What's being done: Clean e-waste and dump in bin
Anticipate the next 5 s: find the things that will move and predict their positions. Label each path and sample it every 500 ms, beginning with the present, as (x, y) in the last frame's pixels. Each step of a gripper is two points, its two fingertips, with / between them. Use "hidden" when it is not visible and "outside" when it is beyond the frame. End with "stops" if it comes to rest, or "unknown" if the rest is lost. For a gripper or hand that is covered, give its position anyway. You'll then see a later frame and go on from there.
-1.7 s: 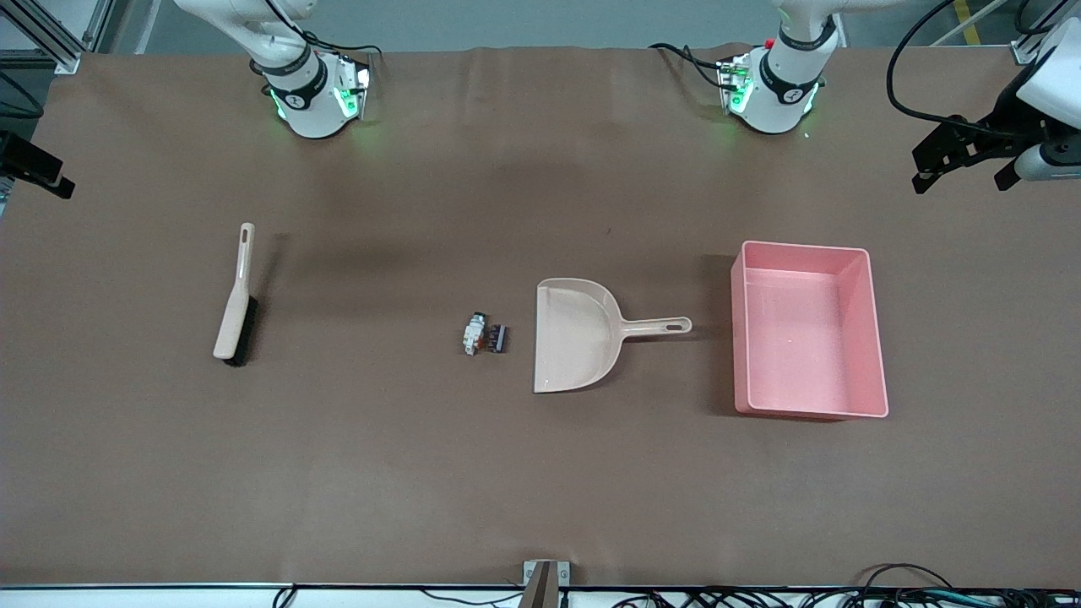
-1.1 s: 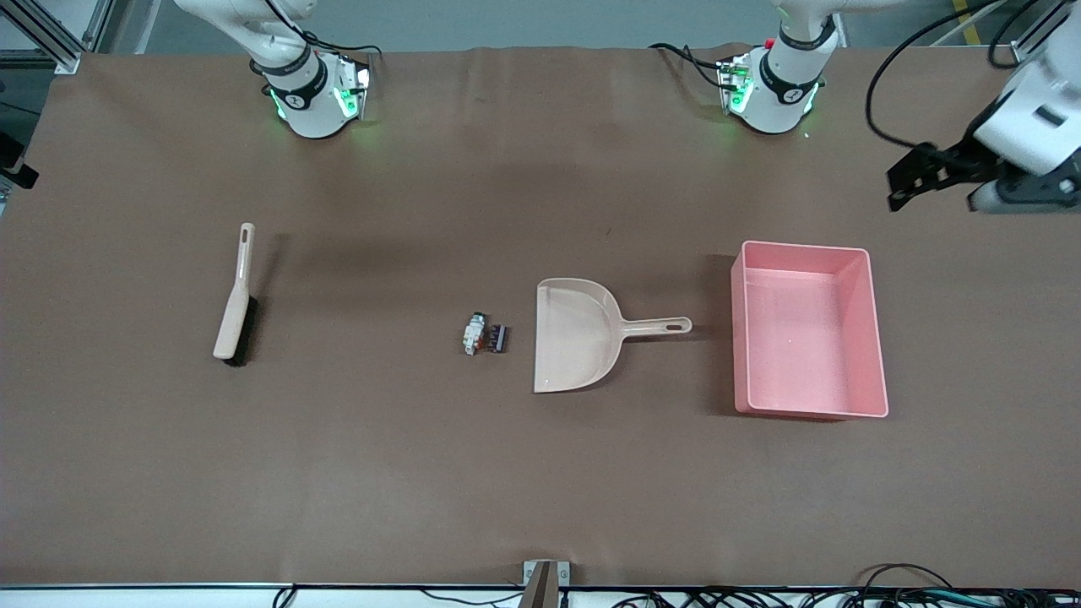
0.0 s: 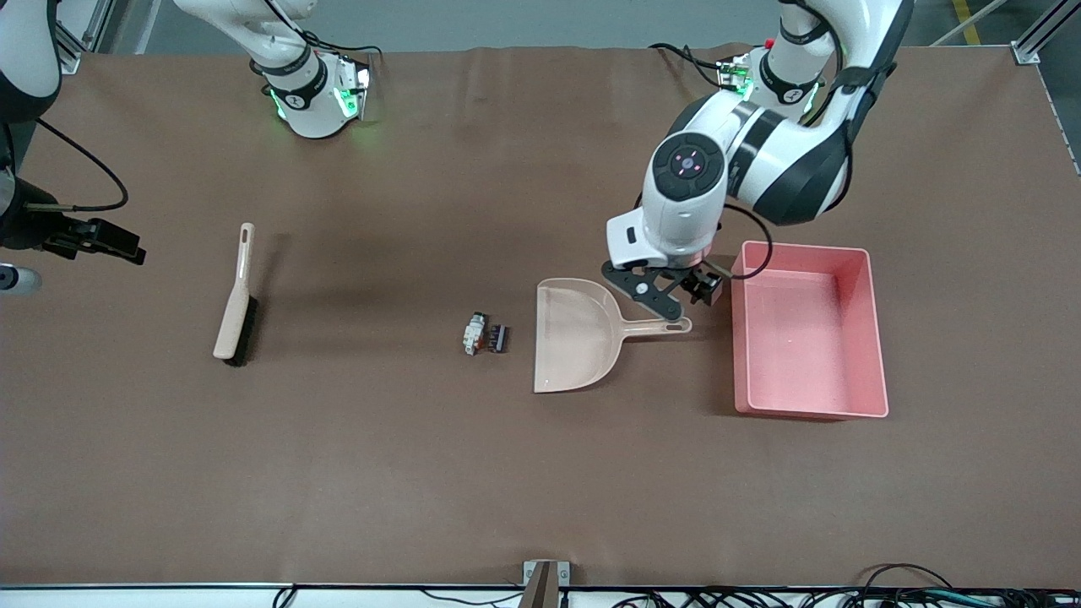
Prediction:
robot's left gripper: (647, 269)/(692, 298) (643, 292)/(663, 331) (640, 301)/(648, 339) (651, 311)/(654, 349) (642, 307)/(644, 344) (636, 310)/(637, 344) (633, 311)/(634, 342) (633, 318)/(633, 337) (628, 319)/(628, 333) stops
robot's right gripper: (78, 253)/(140, 258) (69, 258)/(134, 263) (76, 264)/(140, 267) (103, 282)/(163, 286) (185, 287)/(233, 289) (201, 267)/(244, 267) (228, 267)/(257, 267) stops

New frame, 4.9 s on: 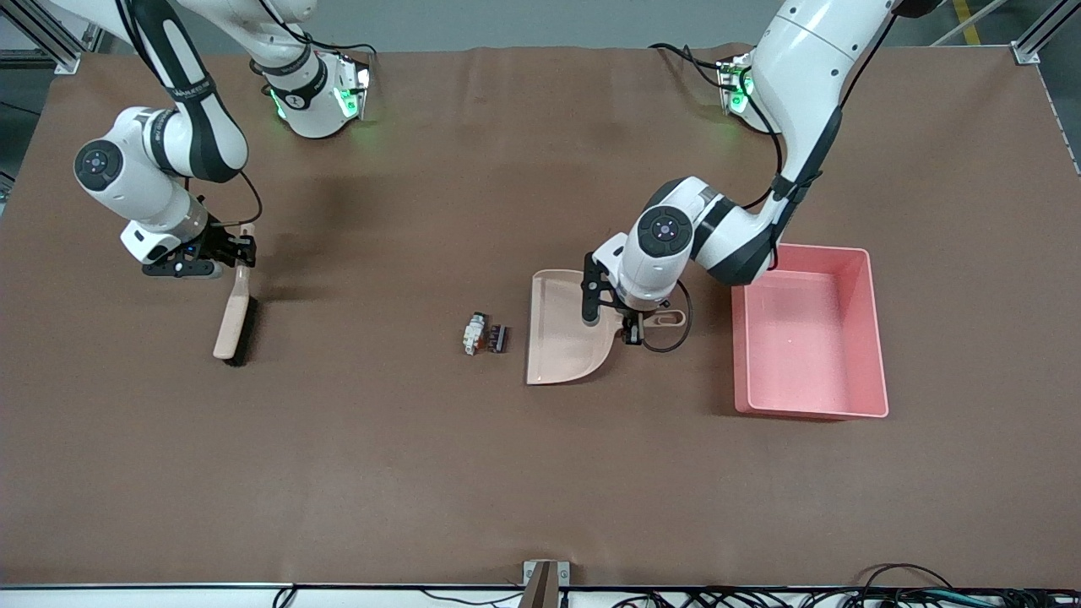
beige hand brush: (238, 304) (238, 304) (238, 304) (243, 304) (249, 306) (324, 301) (413, 304) (446, 312) (458, 315) (469, 312) (490, 305)
beige dustpan: (583, 324) (583, 326) (583, 327) (581, 326) (579, 326) (577, 327) (574, 328) (569, 330) (564, 331) stops
white and green electronic part: (475, 333) (475, 333) (475, 333) (475, 333) (475, 333) (475, 333) (475, 333) (475, 333) (477, 333) (486, 329) (509, 325)
black cylindrical capacitor: (498, 338) (498, 338) (498, 338) (498, 338) (498, 338) (498, 338) (498, 338) (498, 338) (498, 338) (503, 339) (524, 350)
robot's left gripper: (626, 316)/(626, 331) (626, 318)/(626, 333) (626, 318)/(626, 333) (625, 317)/(624, 332) (622, 317)/(622, 332) (621, 318)/(620, 333) (616, 316)/(616, 331) (613, 318)/(613, 333) (608, 321)/(608, 336) stops
robot's right gripper: (232, 263)/(251, 262) (232, 266)/(249, 265) (235, 267)/(252, 267) (240, 268)/(252, 267) (237, 266)/(249, 266) (324, 263)/(336, 264) (425, 261)/(437, 264) (453, 278)/(465, 280) (455, 284)/(467, 285) (461, 282)/(473, 282) (478, 275)/(490, 274)

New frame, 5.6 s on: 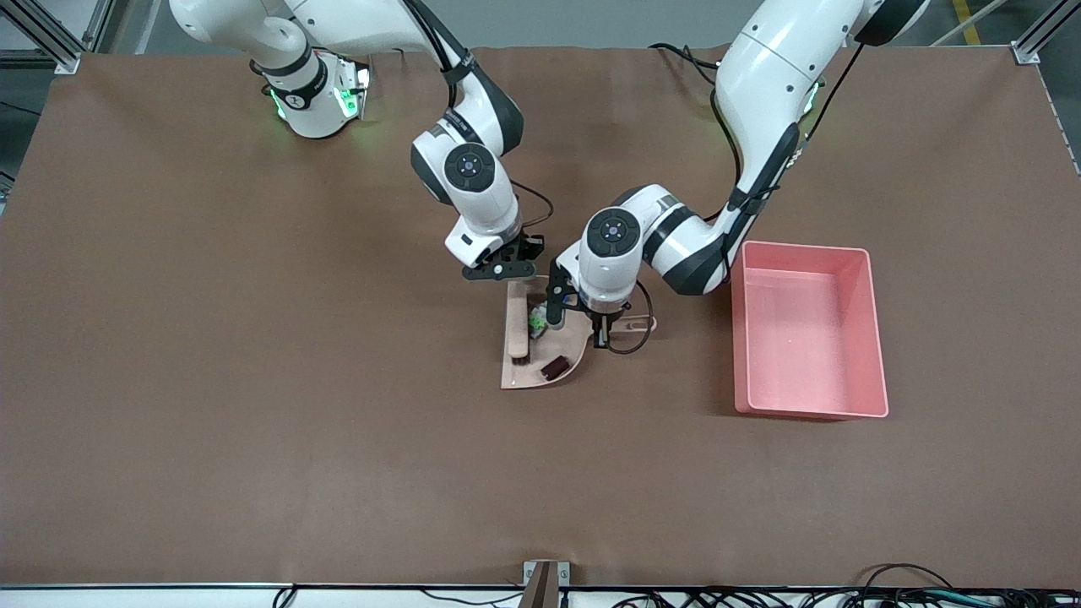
beige hand brush: (519, 296) (505, 295) (415, 305) (327, 299) (258, 288) (247, 281) (256, 278) (269, 277) stops
beige dustpan: (556, 331) (556, 331) (561, 342) (625, 360) (707, 374) (810, 368) (877, 345) (897, 332) (902, 340) (832, 351) (723, 364)
white and green electronic part: (539, 321) (543, 321) (547, 328) (608, 341) (689, 351) (788, 344) (852, 320) (847, 312) (783, 327) hidden hidden
black cylindrical capacitor: (554, 367) (550, 362) (543, 357) (603, 371) (683, 386) (787, 384) (855, 362) (840, 345) (782, 366) (760, 377) (756, 382)
robot's left gripper: (600, 321)/(600, 336) (601, 321)/(600, 336) (604, 330)/(604, 346) (658, 354)/(659, 371) (770, 362)/(773, 381) (882, 359)/(887, 379) (950, 322)/(955, 341) (966, 313)/(971, 332) (971, 316)/(977, 335) (933, 337)/(941, 356) (783, 350)/(788, 368)
robot's right gripper: (510, 264)/(522, 263) (506, 263)/(519, 262) (421, 266)/(434, 267) (301, 263)/(314, 265) (256, 250)/(268, 250) (239, 245)/(250, 245) (253, 244)/(264, 245) (241, 248)/(275, 250) (208, 251)/(254, 252) (137, 249)/(192, 250) (73, 259)/(136, 260)

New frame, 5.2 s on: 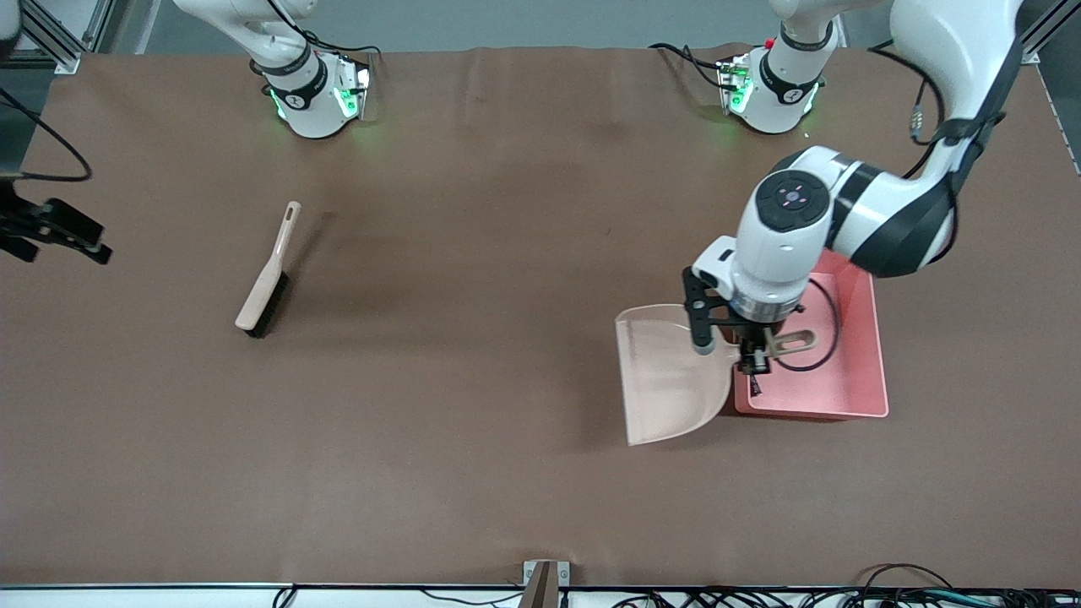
beige dustpan: (684, 368) (618, 347) (598, 341) (593, 337) stops
robot's left gripper: (740, 350)/(743, 368) (658, 331)/(660, 347) (640, 325)/(641, 341) (636, 323)/(637, 338) (634, 323)/(634, 338) (633, 322)/(633, 337) (631, 319)/(631, 341) (635, 317)/(640, 360) (655, 329)/(697, 365) (680, 330)/(741, 341) (786, 311)/(856, 313)
robot's right gripper: (41, 257)/(109, 259) outside/(67, 232) outside/(50, 212) (7, 207)/(79, 211) outside/(68, 214) outside/(68, 214) outside/(71, 220) outside/(76, 225) stops

